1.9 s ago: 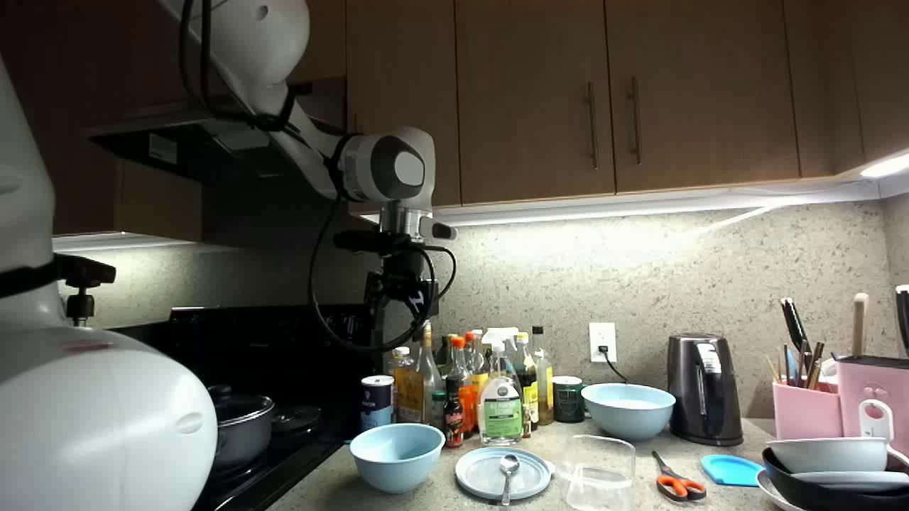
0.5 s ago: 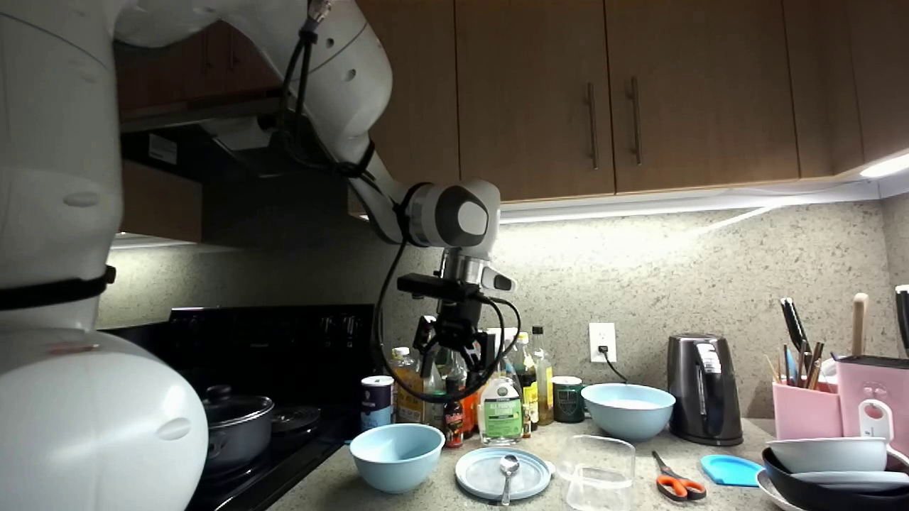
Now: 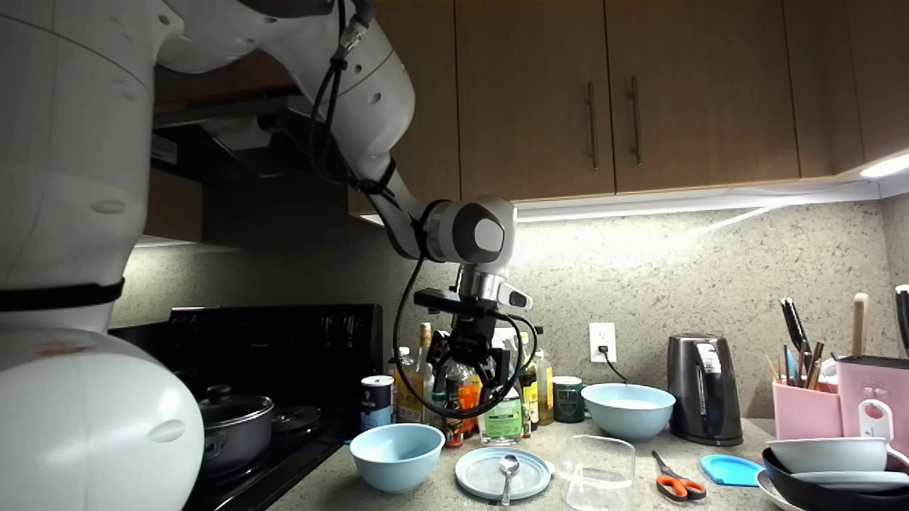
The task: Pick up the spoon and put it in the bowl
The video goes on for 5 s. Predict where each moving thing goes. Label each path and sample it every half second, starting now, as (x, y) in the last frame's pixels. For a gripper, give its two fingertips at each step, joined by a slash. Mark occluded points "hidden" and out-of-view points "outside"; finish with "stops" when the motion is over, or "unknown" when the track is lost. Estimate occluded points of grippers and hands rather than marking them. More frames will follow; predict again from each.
gripper: (480, 410)/(439, 394) (486, 412)/(445, 396) (517, 423)/(476, 411) (537, 447)/(497, 434) (538, 448)/(498, 434) (534, 460)/(495, 448) (530, 463)/(490, 452) (521, 477)/(482, 467) (520, 470)/(481, 468) (523, 476)/(483, 473) (528, 485)/(499, 481)

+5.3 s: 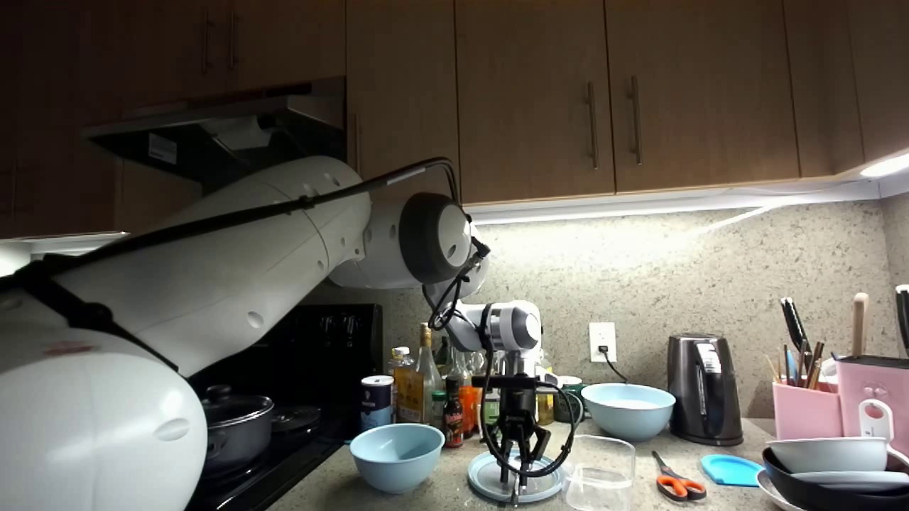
metal spoon: (514, 480) (506, 479) (491, 464) (470, 436) (474, 421) (486, 409) (467, 407) (444, 401) (405, 405) (389, 414) (384, 427)
gripper: (524, 486)/(506, 483) (513, 485)/(509, 484) (496, 473)/(492, 471) (475, 440)/(473, 439) (479, 424)/(477, 423) (502, 401)/(501, 399) (475, 412)/(474, 410) (455, 395)/(454, 393) (402, 414)/(401, 412) (395, 417)/(394, 415) (378, 437)/(375, 436)

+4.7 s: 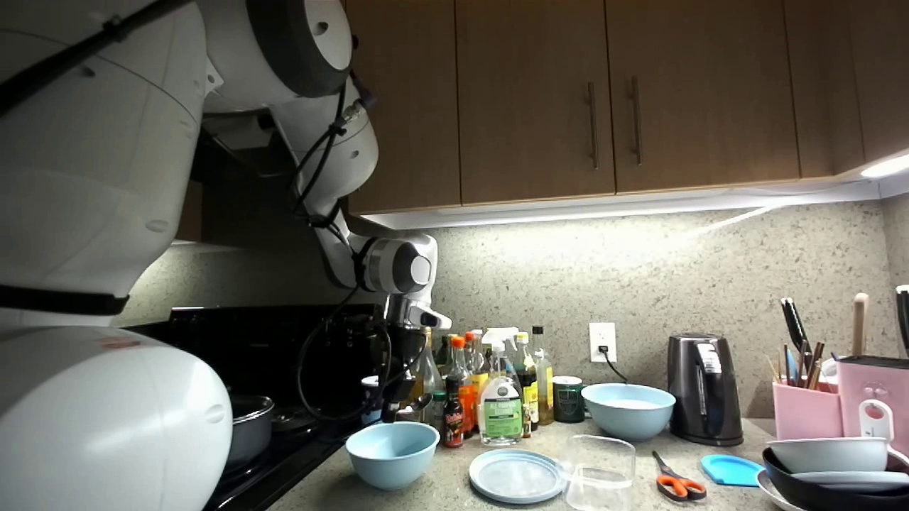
metal spoon: (386, 417) (383, 432) (381, 439) (384, 434) (387, 435) (389, 444) (386, 457) stops
gripper: (388, 422)/(387, 421) (380, 442)/(377, 441) (378, 445)/(375, 444) (383, 430)/(379, 430) (388, 441)/(384, 440) (389, 450)/(385, 449) (397, 455)/(379, 451) (407, 451)/(373, 444) (414, 449)/(379, 439) (423, 437)/(393, 423) (436, 439)/(411, 421)

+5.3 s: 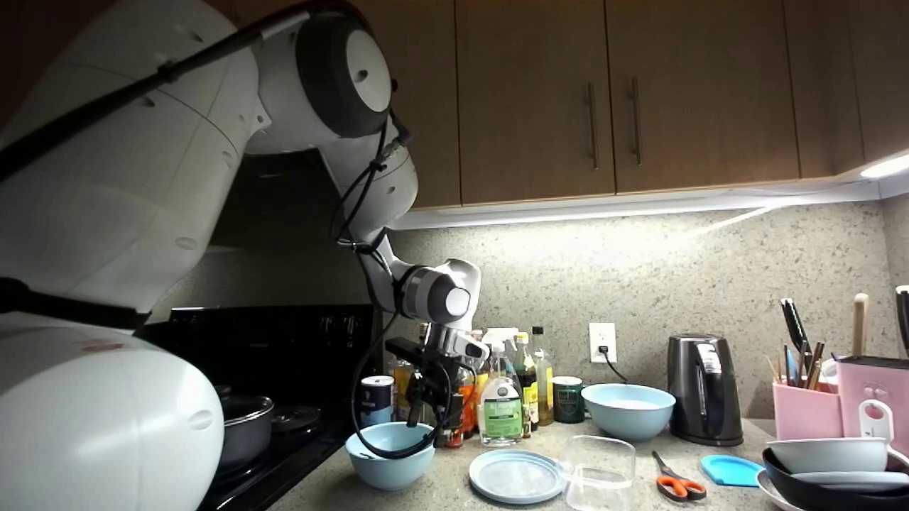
gripper: (436, 447)/(412, 428) (483, 462)/(449, 459) (509, 462)/(473, 463) (585, 453)/(540, 474) (594, 451)/(549, 474) (621, 419)/(576, 437) (620, 414)/(575, 424) (618, 408)/(576, 413) (619, 410)/(579, 415) (626, 425)/(584, 429) (658, 459)/(610, 460)

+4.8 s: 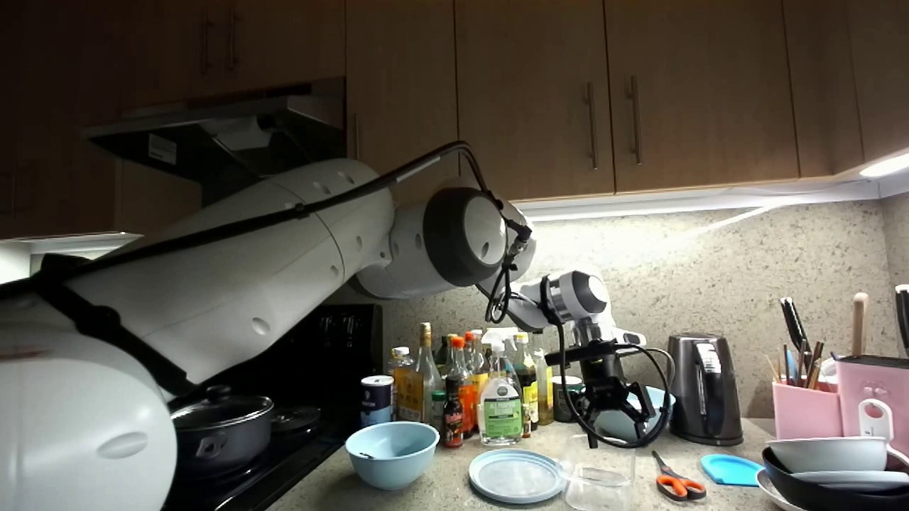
clear plastic container: (598, 474) (603, 475) (613, 478) stops
gripper: (641, 446)/(596, 448) (678, 472)/(629, 472) (673, 480)/(648, 479) (694, 466)/(650, 468) (675, 406)/(623, 412) (673, 408)/(622, 413) (678, 446)/(622, 447) (691, 491)/(633, 486) (680, 499)/(650, 496) (698, 493)/(645, 492) outside

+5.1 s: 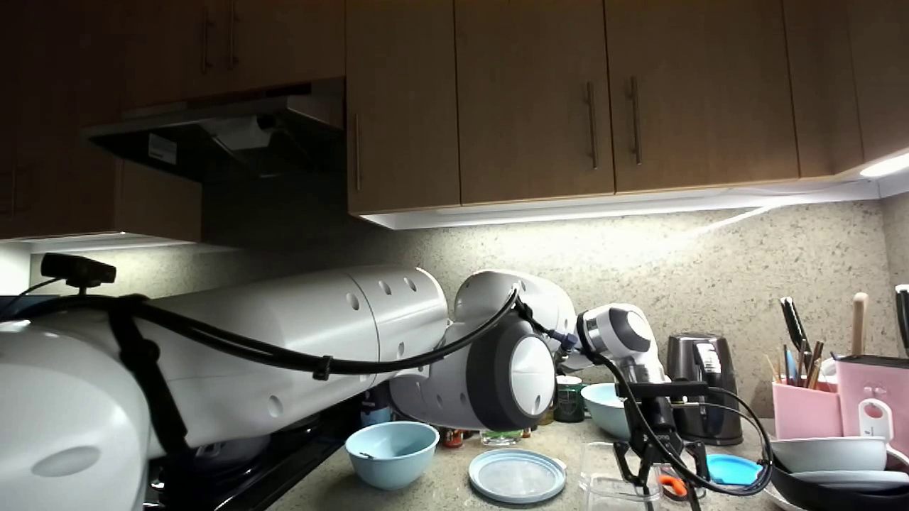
clear plastic container: (619, 481) (615, 482) (601, 483) (587, 483) (583, 477) (583, 471) (599, 463) (607, 461) (610, 465) (611, 471) (614, 473)
gripper: outside outside (642, 508)/(635, 507) (605, 493)/(599, 492) (586, 490)/(582, 489) (580, 484)/(577, 483) (582, 473)/(582, 472) (583, 472)/(582, 471) (575, 468)/(575, 468) (566, 485)/(570, 484) (565, 480)/(575, 479)

